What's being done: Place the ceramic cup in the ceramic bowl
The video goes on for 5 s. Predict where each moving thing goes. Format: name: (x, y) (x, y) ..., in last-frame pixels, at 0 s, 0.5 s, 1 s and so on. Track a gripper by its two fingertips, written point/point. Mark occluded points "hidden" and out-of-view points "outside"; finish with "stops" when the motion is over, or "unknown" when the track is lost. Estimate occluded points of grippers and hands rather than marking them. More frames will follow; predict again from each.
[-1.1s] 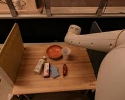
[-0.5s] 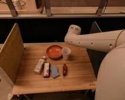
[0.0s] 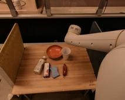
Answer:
translucent white cup: (66, 53) (66, 53) (66, 53) (66, 53) (66, 53) (66, 53) (66, 53) (66, 53) (66, 52) (66, 45) (61, 41)
robot's right gripper: (70, 41)/(79, 41) (70, 41)/(79, 41) (69, 41)/(78, 41) (62, 45)/(71, 45) (63, 46)/(72, 46) (66, 48)/(74, 48) (67, 50)/(74, 51) (67, 53)/(73, 54) (70, 52)/(71, 52) (71, 44)/(72, 44) (64, 41)/(65, 41)

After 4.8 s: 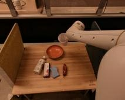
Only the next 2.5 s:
translucent white cup: (63, 39) (58, 44) (56, 47) (57, 48) (57, 48) (58, 49)
robot's right gripper: (68, 39)/(68, 39) (61, 44)/(62, 44) (59, 47)/(60, 47) (56, 47)/(64, 47) stops

